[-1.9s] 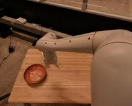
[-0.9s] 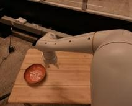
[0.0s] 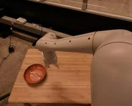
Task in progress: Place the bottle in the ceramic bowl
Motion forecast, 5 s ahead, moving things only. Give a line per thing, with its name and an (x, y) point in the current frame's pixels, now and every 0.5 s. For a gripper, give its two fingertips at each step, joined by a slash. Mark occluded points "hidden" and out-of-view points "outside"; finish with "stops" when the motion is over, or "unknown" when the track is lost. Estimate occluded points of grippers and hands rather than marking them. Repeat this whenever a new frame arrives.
robot's right gripper: (46, 70)/(59, 69) (46, 70)/(59, 68) (52, 65)/(65, 65) (55, 63)/(68, 63) (55, 63)/(68, 63) (55, 61)/(67, 62) (50, 54)/(62, 53) (46, 53)/(57, 51) (43, 56)/(54, 53) (39, 57)/(49, 53) (41, 56)/(50, 53)

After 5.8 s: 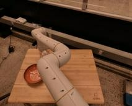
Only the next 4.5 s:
small white bottle: (45, 58) (45, 58) hidden hidden hidden (41, 68) (39, 71) (38, 71) (37, 73) (37, 74)
robot's right gripper: (41, 59)/(50, 56) (41, 60)/(50, 57) (44, 61)/(48, 59) (46, 58)/(47, 58) (44, 60)/(45, 59) (40, 68)/(41, 68) (36, 73)/(40, 70) (31, 76)/(42, 68) (31, 75)/(43, 67) (31, 75)/(44, 66)

